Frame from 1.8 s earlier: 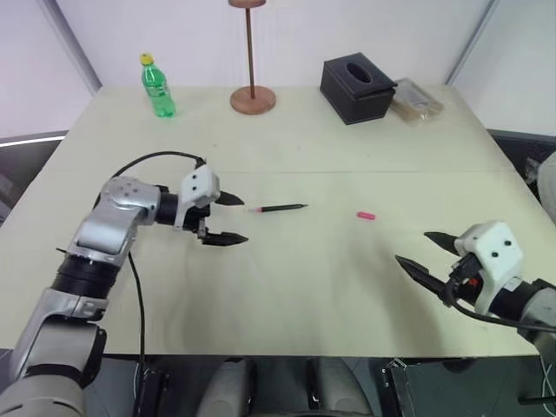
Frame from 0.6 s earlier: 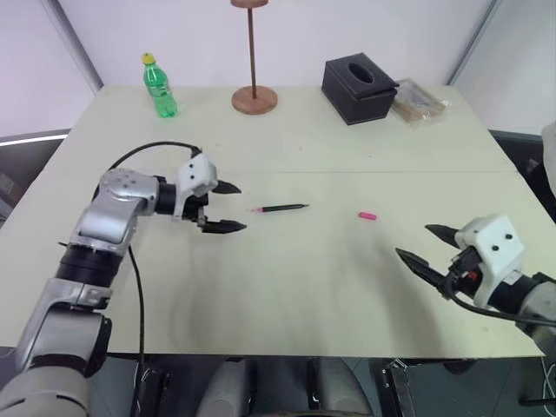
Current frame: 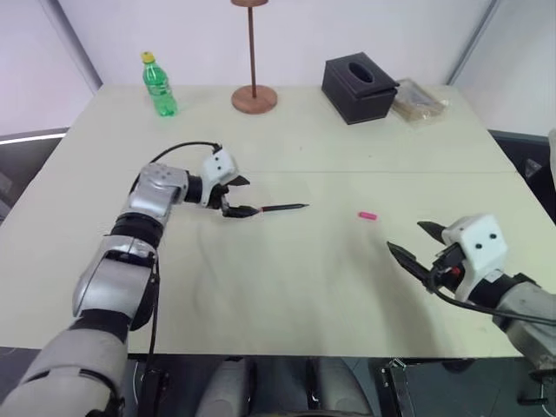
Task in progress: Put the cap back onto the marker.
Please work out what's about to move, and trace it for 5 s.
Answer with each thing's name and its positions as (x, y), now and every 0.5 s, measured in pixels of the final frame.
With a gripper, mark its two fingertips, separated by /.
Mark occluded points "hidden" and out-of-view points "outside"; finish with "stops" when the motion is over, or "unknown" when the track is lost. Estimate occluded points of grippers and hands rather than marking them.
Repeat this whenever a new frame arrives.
black marker with pink end: (280, 208) (280, 208) (280, 208) (279, 208) (284, 202) (282, 201) (270, 202) (265, 201) (262, 206) (264, 210) (282, 212)
left gripper: (250, 182)/(260, 211) (258, 191)/(265, 219) (264, 193)/(271, 222) (267, 204)/(270, 213) (271, 202)/(272, 206) (268, 199)/(268, 204) (255, 201)/(255, 206) (250, 200)/(250, 205) (247, 205)/(247, 210) (249, 208)/(249, 214) (267, 208)/(267, 214)
right gripper: (416, 222)/(387, 242) (420, 227)/(387, 244) (420, 228)/(387, 244) (420, 228)/(387, 244) (418, 220)/(387, 240) (403, 202)/(380, 224) (381, 198)/(365, 219) (371, 204)/(358, 223) (366, 209)/(358, 221) (367, 215)/(362, 223) (366, 222)/(362, 230)

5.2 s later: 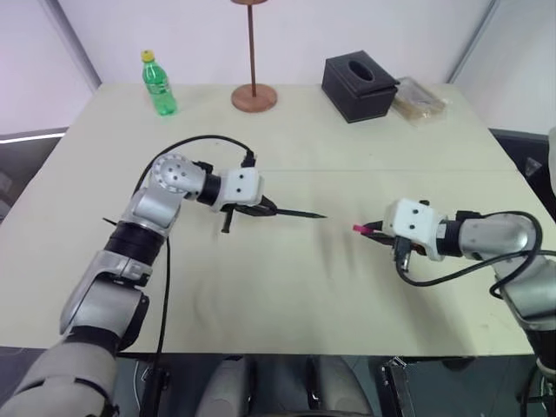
black marker with pink end: (293, 213) (301, 208) (305, 208) (309, 210) (310, 211) (311, 213) (310, 211) (308, 210) (307, 211) (304, 210) (292, 202)
pink marker cap: (363, 229) (358, 218) (354, 220) (353, 216) (350, 218) (347, 219) (344, 218) (341, 216) (339, 216) (335, 212) (322, 197)
left gripper: (277, 208)/(276, 214) (285, 204)/(283, 209) (289, 204)/(288, 209) (292, 206)/(291, 211) (293, 207)/(292, 212) (294, 207)/(293, 213) (295, 206)/(294, 211) (293, 205)/(292, 210) (292, 206)/(290, 212) (288, 208)/(287, 213) (275, 203)/(275, 208)
right gripper: (364, 225)/(360, 233) (359, 215)/(355, 222) (354, 215)/(351, 223) (354, 213)/(350, 221) (351, 214)/(347, 222) (348, 216)/(345, 224) (345, 214)/(341, 221) (341, 212)/(338, 220) (341, 212)/(336, 220) (345, 206)/(337, 230) (358, 202)/(341, 242)

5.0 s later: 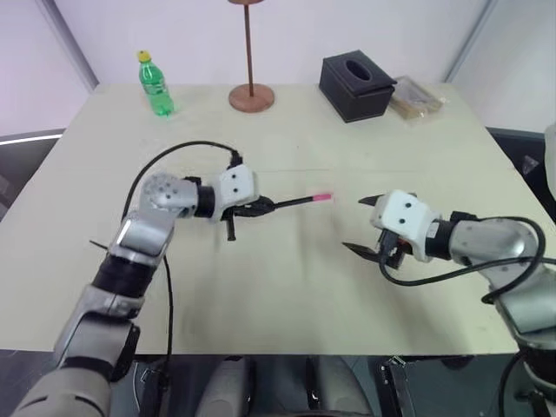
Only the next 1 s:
black marker with pink end: (292, 202) (252, 218) (213, 233)
pink marker cap: (322, 197) (275, 204) (228, 210)
left gripper: (275, 203)/(275, 208) (231, 224)/(247, 229) (188, 245)/(219, 250)
right gripper: (358, 202)/(341, 242) (350, 208)/(334, 248) (343, 215)/(326, 254)

